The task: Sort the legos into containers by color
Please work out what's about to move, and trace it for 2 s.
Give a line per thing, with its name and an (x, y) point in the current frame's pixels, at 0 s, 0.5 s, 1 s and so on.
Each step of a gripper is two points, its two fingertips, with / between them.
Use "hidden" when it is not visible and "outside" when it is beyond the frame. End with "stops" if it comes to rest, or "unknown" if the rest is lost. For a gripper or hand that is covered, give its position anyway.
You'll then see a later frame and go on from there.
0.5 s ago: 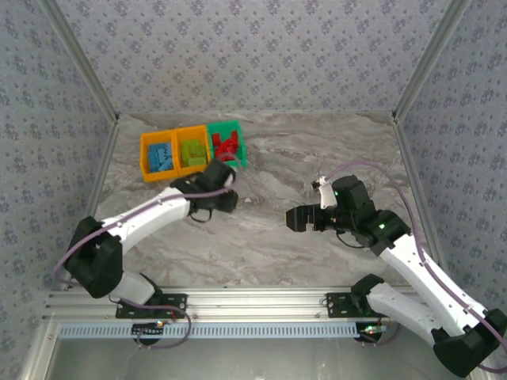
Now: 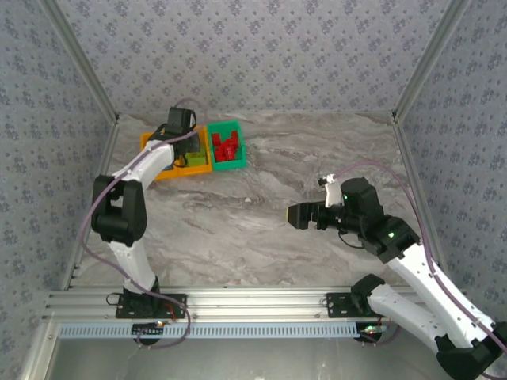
robot's left gripper: (184, 141)/(193, 141) (181, 143)/(195, 142) (149, 186)/(170, 184) (139, 194)/(169, 193) (143, 187)/(169, 184)
robot's right gripper: (287, 211)/(310, 208) (298, 206)/(324, 205) (349, 190)/(378, 198) (346, 186)/(373, 191) (341, 182)/(368, 185)

